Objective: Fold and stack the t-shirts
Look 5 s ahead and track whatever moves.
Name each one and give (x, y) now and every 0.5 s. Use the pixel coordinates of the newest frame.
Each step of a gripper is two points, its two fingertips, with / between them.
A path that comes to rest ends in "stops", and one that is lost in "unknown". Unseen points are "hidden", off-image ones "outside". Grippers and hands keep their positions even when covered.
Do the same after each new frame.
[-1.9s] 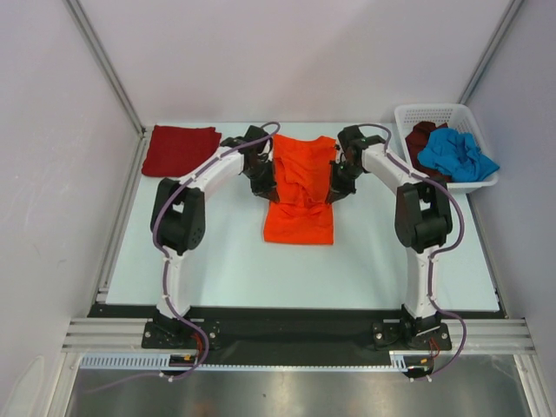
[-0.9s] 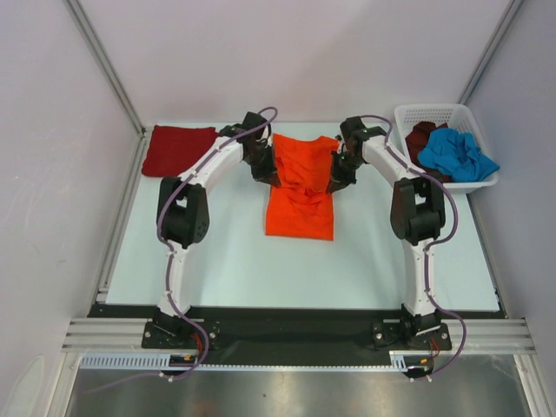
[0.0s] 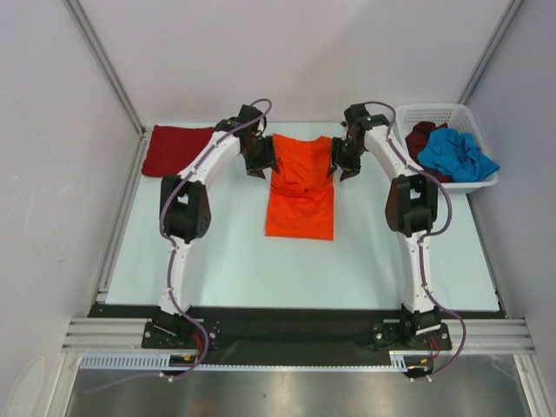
robot's left gripper: (265, 176)/(278, 172) (257, 195)/(262, 195) (253, 211)/(258, 211) (247, 230)/(252, 230) (266, 221)/(271, 220) (276, 226)/(278, 225) (270, 238)/(274, 238) (256, 232)/(269, 228) (259, 240)/(271, 233) (262, 239)/(273, 231) (265, 235)/(274, 228)
robot's right gripper: (329, 177)/(340, 179) (317, 198)/(324, 198) (304, 199)/(312, 200) (307, 182)/(316, 183) (318, 177)/(327, 178) (328, 223)/(328, 223) (329, 234)/(329, 234) (338, 236)/(348, 241) (329, 241)/(336, 247) (327, 238)/(333, 244) (330, 233)/(336, 238)

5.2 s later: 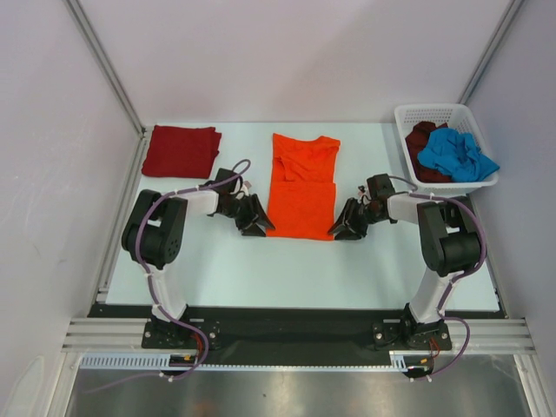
orange t-shirt: (302, 188) (302, 188) (302, 188) (296, 204) (292, 218) (291, 223) (291, 223) (291, 216) (290, 215) (291, 210) (290, 207)
robot's left gripper: (265, 235)/(274, 229) (266, 236)/(271, 233) (268, 236)/(268, 236) (259, 250)/(259, 250) (250, 272)/(250, 272) (247, 281)/(247, 281) (252, 222)/(252, 222) (257, 191)/(257, 191) (258, 186)/(258, 186) (260, 182)/(260, 182) (261, 177)/(261, 177)
robot's right gripper: (329, 234)/(335, 238) (328, 235)/(332, 239) (330, 238)/(330, 238) (326, 249)/(326, 249) (331, 280)/(331, 280) (333, 285)/(333, 285) (333, 220)/(333, 220) (325, 188)/(325, 188) (321, 189)/(321, 189) (321, 182)/(321, 182) (320, 183)/(320, 183)

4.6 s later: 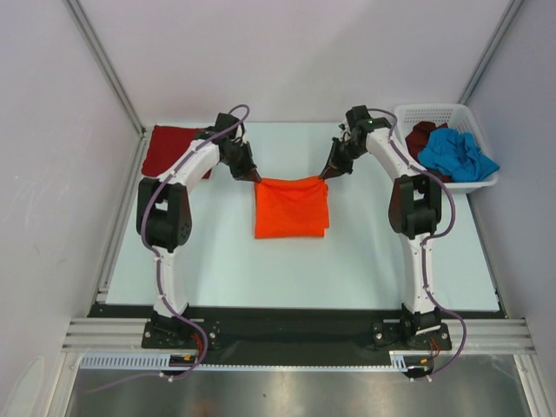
robot's left gripper: (260, 180)/(260, 180) (260, 178)/(260, 178) (245, 175)/(256, 169) (275, 170)/(276, 169) (286, 188)/(286, 188) (284, 181)/(284, 181) (270, 168)/(270, 167) (272, 198)/(272, 197) (265, 200)/(267, 198) (241, 206)/(249, 203) (240, 215)/(258, 208)
robot's right gripper: (322, 179)/(322, 179) (319, 184)/(319, 184) (318, 170)/(329, 175) (315, 180)/(315, 180) (302, 184)/(302, 184) (308, 182)/(308, 182) (319, 172)/(319, 172) (308, 222)/(308, 222) (324, 227)/(324, 227) (310, 205)/(310, 205) (318, 212)/(318, 212)

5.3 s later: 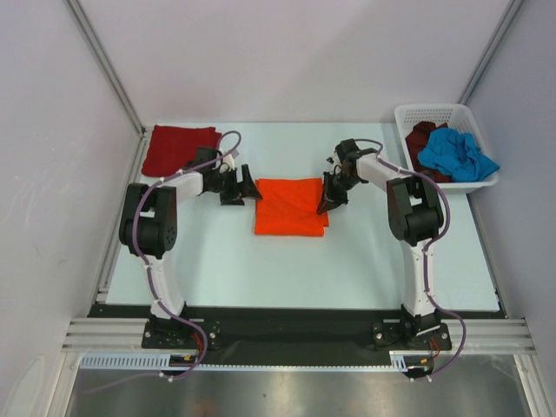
robot's left gripper: (245, 203)/(262, 198) (250, 211)/(265, 206) (245, 216)/(263, 208) (216, 195)/(234, 183) (206, 224)/(219, 205) (207, 229)/(219, 209) (204, 227)/(215, 208) (205, 233)/(215, 213) (205, 235)/(214, 214) (204, 235)/(213, 215) (228, 227)/(236, 207)
robot's right gripper: (319, 213)/(319, 213) (321, 211)/(321, 211) (321, 209)/(321, 209) (285, 206)/(306, 193) (271, 237)/(278, 214) (264, 247)/(266, 225) (261, 240)/(262, 226) (262, 233)/(263, 226) (259, 238)/(261, 221) (262, 230)/(263, 227) (262, 223)/(262, 223)

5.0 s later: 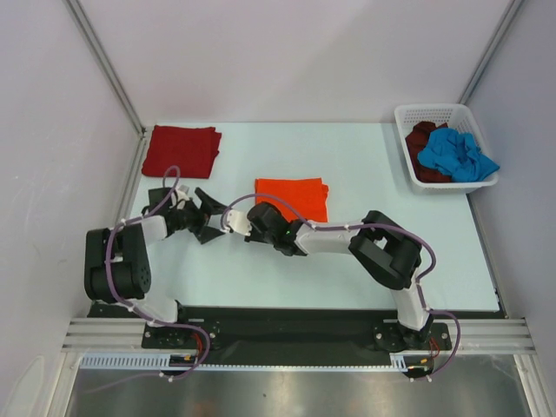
orange t-shirt: (290, 207) (290, 207) (290, 207) (290, 207) (290, 207) (290, 206) (289, 206) (264, 190) (235, 166) (222, 151) (227, 133)
robot's left gripper: (224, 231)/(233, 210) (243, 225)/(252, 205) (253, 221)/(262, 200) (262, 220)/(271, 200) (267, 214)/(274, 197) (269, 209)/(273, 201) (268, 204)/(268, 204) (243, 182)/(243, 182) (225, 132)/(225, 132) (221, 134)/(221, 134) (222, 121)/(222, 121)
robot's right gripper: (262, 225)/(262, 225) (268, 219)/(268, 219) (268, 220)/(268, 220) (269, 219)/(269, 219) (269, 219)/(269, 219) (269, 219)/(269, 219) (273, 215)/(289, 196) (320, 232)/(343, 221) (324, 247)/(346, 237) (327, 244)/(349, 235) (322, 249)/(343, 240)

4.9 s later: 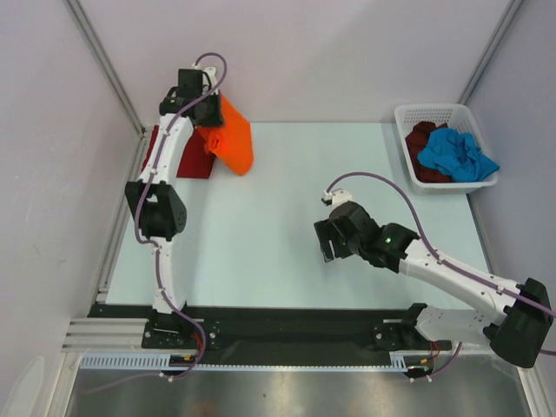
orange t-shirt: (228, 136) (220, 117) (207, 114) (199, 129) (202, 133) (199, 138) (191, 142) (187, 144) (184, 147) (179, 144) (178, 147)
robot's left gripper: (223, 123)/(223, 123) (219, 93)/(219, 93) (197, 100)/(197, 100) (201, 115)/(201, 115) (206, 117)/(206, 117) (191, 124)/(191, 124) (177, 130)/(177, 130) (168, 132)/(168, 132) (165, 139)/(165, 139) (158, 137)/(158, 137) (144, 145)/(160, 140)
robot's right gripper: (323, 248)/(344, 239) (316, 252)/(336, 243) (313, 248)/(334, 240) (308, 249)/(328, 241) (306, 250)/(325, 242) (303, 250)/(322, 242) (301, 251)/(320, 243) stops

